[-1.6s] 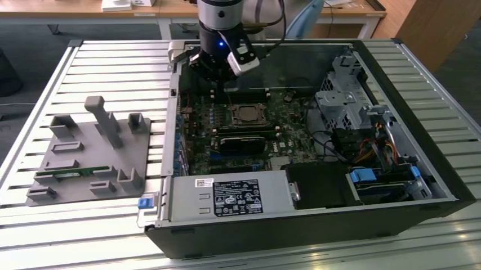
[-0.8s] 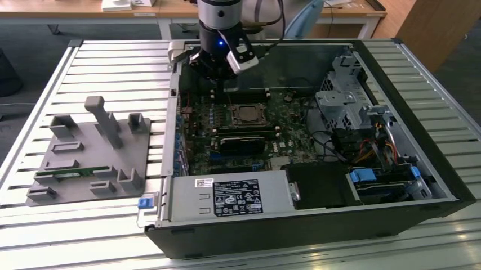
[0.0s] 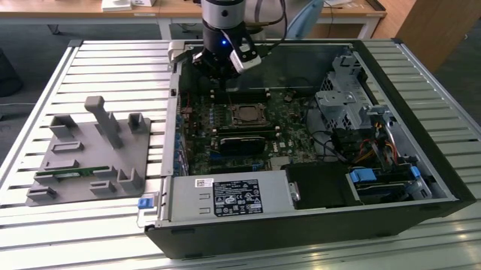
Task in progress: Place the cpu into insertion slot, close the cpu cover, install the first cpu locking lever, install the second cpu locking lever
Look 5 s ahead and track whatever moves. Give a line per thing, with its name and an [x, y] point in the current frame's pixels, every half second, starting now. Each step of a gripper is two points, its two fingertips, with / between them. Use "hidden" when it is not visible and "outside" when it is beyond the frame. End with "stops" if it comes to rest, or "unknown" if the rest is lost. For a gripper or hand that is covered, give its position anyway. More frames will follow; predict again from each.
metal cpu locking lever: [229, 97] [235, 98] [241, 98] stops
gripper: [221, 93]/[221, 93] [227, 93]/[227, 93] [233, 93]/[232, 93] [233, 94]/[233, 94] [233, 92]/[232, 92] [233, 94]/[233, 94] [236, 96]/[235, 96] [236, 98]/[236, 98] [238, 98]/[238, 98] [240, 98]/[240, 98] [244, 99]/[244, 99]

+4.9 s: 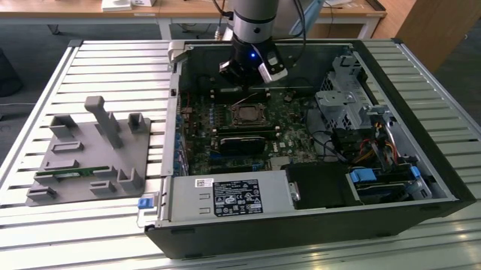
gripper: [243, 99]/[243, 99] [245, 99]/[245, 99] [246, 100]/[246, 100] [248, 101]/[248, 101] [250, 101]/[250, 101] [251, 102]/[251, 102] [251, 103]/[251, 103] stops

